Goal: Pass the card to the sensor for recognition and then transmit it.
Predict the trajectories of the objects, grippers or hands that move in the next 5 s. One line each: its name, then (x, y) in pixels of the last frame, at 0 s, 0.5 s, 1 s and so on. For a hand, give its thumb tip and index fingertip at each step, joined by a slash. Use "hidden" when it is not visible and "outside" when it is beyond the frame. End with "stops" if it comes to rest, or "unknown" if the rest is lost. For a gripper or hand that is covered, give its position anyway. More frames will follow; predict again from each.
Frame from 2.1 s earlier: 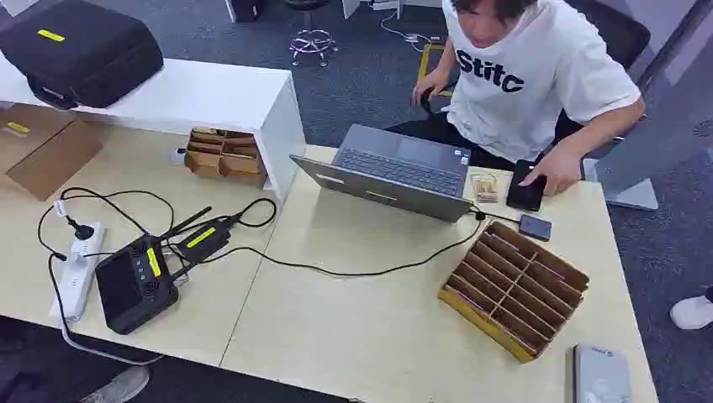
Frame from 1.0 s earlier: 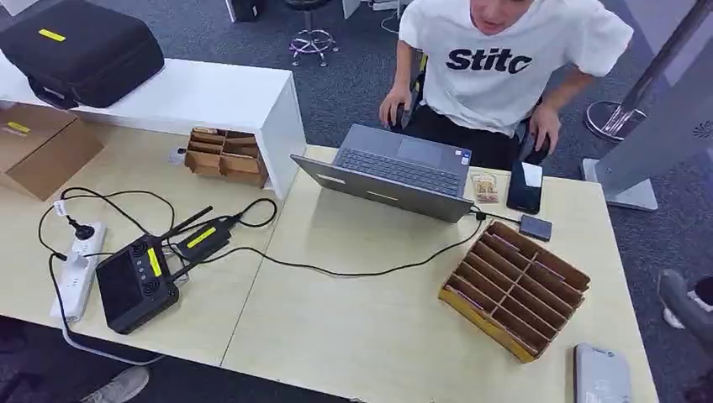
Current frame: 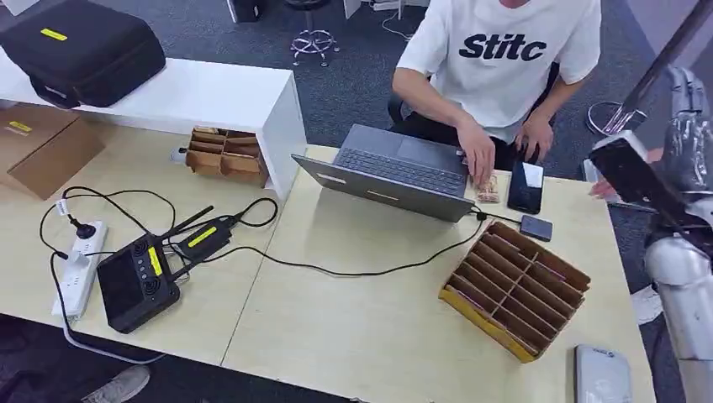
yellow card: (485, 187) (533, 152) (582, 116) hidden hidden hidden (612, 116) (613, 125) (668, 171) (711, 206) hidden
robot hand: (624, 139)/(672, 68) (626, 129)/(672, 66) (629, 119)/(672, 64) (629, 116)/(670, 64) (625, 114)/(669, 64) (621, 117)/(647, 84) (615, 121)/(626, 98) (615, 131)/(625, 108) (647, 165)/(657, 148) outside outside
human hand on the left: (470, 173)/(483, 185) (516, 139)/(529, 144) (561, 105)/(574, 103) (587, 117)/(600, 111) (584, 124)/(596, 114) (585, 119)/(597, 108) (567, 118)/(581, 108) (513, 126)/(526, 120) (446, 123)/(449, 132) (418, 133)/(422, 137) (416, 134)/(410, 139)
human hand on the right: (518, 147)/(528, 159) (518, 147)/(528, 159) (518, 147)/(527, 159) (519, 147)/(529, 159) (520, 147)/(529, 159) (520, 147)/(530, 159) (520, 147)/(530, 159) (520, 146)/(530, 159) (514, 148)/(522, 161) (490, 153)/(496, 165) (474, 159)/(481, 167)

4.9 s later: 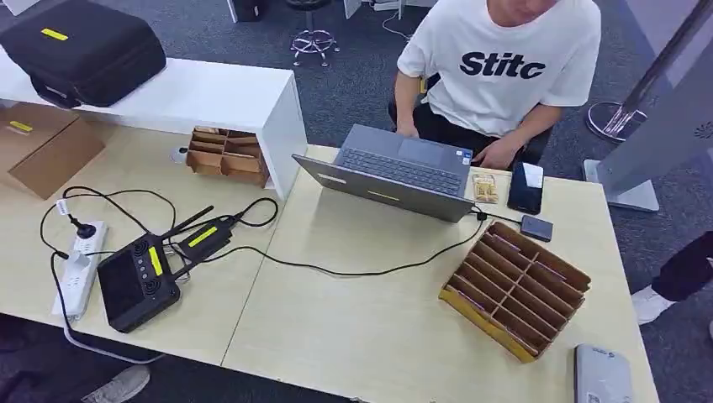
yellow card: hidden hidden (706, 306) (710, 347) (710, 361) (704, 374) (662, 369) (634, 369) (634, 374) (632, 378) (629, 382)
robot hand: outside outside outside outside outside outside (662, 372)/(665, 352) (635, 373)/(631, 352) (636, 379)/(629, 356) (634, 382)/(626, 359) (630, 385)/(623, 362)
human hand on the left: (416, 134)/(410, 139) (417, 135)/(410, 140) (417, 135)/(410, 140) (420, 136)/(414, 141) (419, 136)/(413, 141) (419, 135)/(413, 141) (411, 133)/(403, 139) (395, 129)/(385, 136) stops
human hand on the right: (475, 159)/(481, 167) (474, 156)/(480, 166) (474, 154)/(479, 165) (474, 153)/(479, 165) (474, 153)/(479, 165) (474, 153)/(479, 165) (474, 153)/(479, 165) (474, 153)/(479, 165) (515, 121)/(523, 128) (620, 41)/(632, 37) (538, 108)/(549, 111)

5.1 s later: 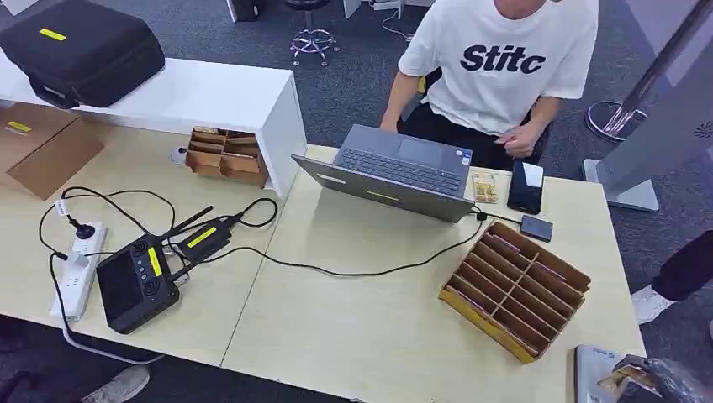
yellow card: (628, 383) (628, 383) (628, 383) (630, 381) (649, 336) (661, 226) (615, 139) (578, 111) hidden (427, 120) (460, 155)
robot hand: (629, 385)/(622, 363) (629, 385)/(622, 363) (629, 385)/(622, 363) (632, 383)/(623, 361) (651, 339)/(649, 317) (660, 232)/(673, 207) (613, 145)/(627, 120) (566, 120)/(572, 95) (537, 128)/(544, 92) (578, 124)/(599, 59) (621, 179)/(674, 102)
human hand on the left: (396, 129)/(388, 136) (392, 128)/(381, 135) (390, 128)/(378, 135) (406, 127)/(397, 136) (457, 127)/(459, 134) (530, 139)/(540, 146) (568, 138)/(575, 152) (540, 121)/(546, 128) (515, 138)/(521, 147) (447, 117)/(455, 117) (451, 146)/(465, 149)
human hand on the right: (497, 141)/(507, 148) (482, 157)/(491, 165) (477, 151)/(482, 165) (475, 154)/(482, 165) (475, 159)/(485, 167) stops

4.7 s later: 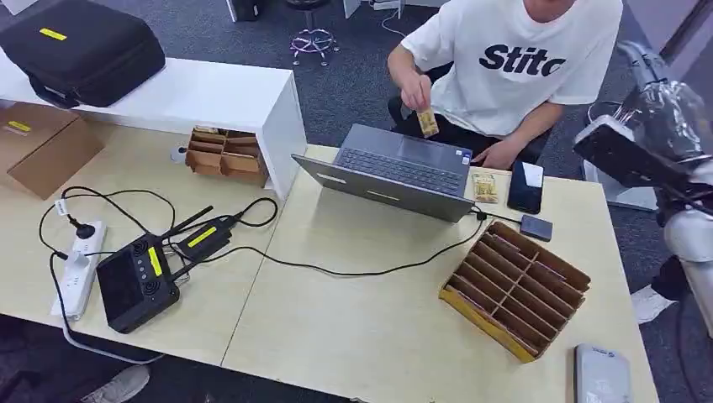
yellow card: (427, 120) (482, 178) (483, 185) stops
robot hand: (595, 122)/(622, 46) (638, 216)/(709, 139) (624, 261)/(684, 178) (574, 295)/(619, 216) (538, 299)/(574, 225) (534, 294)/(572, 224) (538, 288)/(577, 223) (541, 282)/(583, 223) (560, 274)/(564, 256) (558, 273)/(561, 254) (546, 282)/(597, 223)
human hand on the left: (420, 109)/(428, 105) (472, 170)/(489, 179) (472, 181)/(485, 191) (469, 133)/(478, 138) (432, 126)/(430, 133) (421, 127)/(417, 134) (418, 126)/(414, 133) (416, 125)/(411, 132) (419, 127)/(414, 135) (419, 127)/(414, 135) (427, 126)/(426, 134)

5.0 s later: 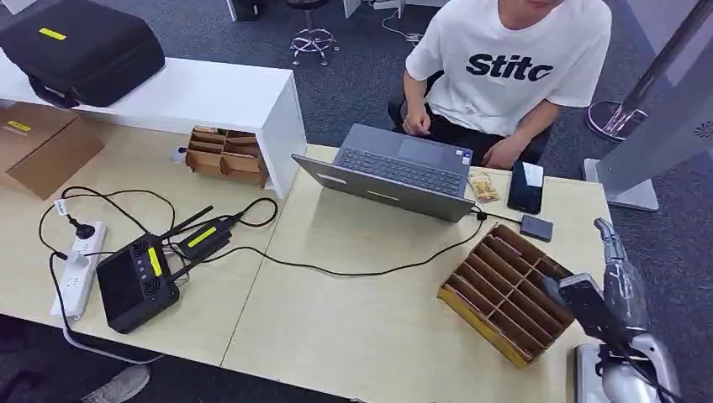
robot hand: (546, 282)/(597, 223) (550, 279)/(604, 220) (544, 276)/(595, 215) (548, 268)/(609, 205) (551, 267)/(617, 203) (553, 269)/(616, 206) (549, 276)/(607, 214) (547, 285)/(599, 223) (549, 289)/(603, 228) (554, 292)/(613, 230) (555, 287)/(615, 227)
human hand on the left: (427, 126)/(426, 134) (522, 247)/(546, 265) (535, 254)/(555, 267) (538, 249)/(555, 258) (537, 241)/(549, 248) (538, 244)/(553, 254) (512, 187)/(528, 195) (462, 133)/(468, 141) (446, 128)/(445, 137) stops

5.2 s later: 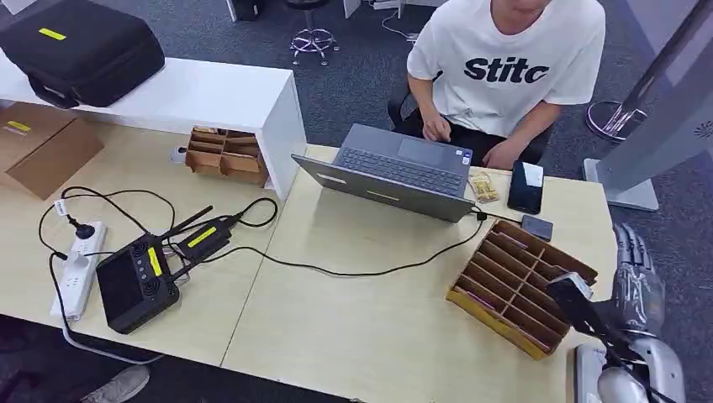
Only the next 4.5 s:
yellow card: (570, 275) (570, 275) (574, 267) (573, 266) (585, 252) (606, 236) (629, 239) (657, 252) (667, 217) (631, 201)
robot hand: (556, 285)/(616, 226) (555, 281)/(614, 225) (573, 273)/(580, 258) (576, 271)/(582, 257) (592, 259)/(598, 242) (616, 244)/(624, 226) (642, 245)/(653, 227) (675, 257)/(685, 240) (665, 235)/(661, 223) (629, 224)/(623, 212)
human hand on the left: (448, 131)/(448, 140) (448, 131)/(448, 140) (448, 131)/(448, 140) (448, 131)/(448, 140) (450, 129)/(451, 138) (489, 134)/(490, 149) (560, 158)/(556, 184) (597, 189)/(587, 219) (633, 190)/(624, 242) (621, 199)/(613, 210)

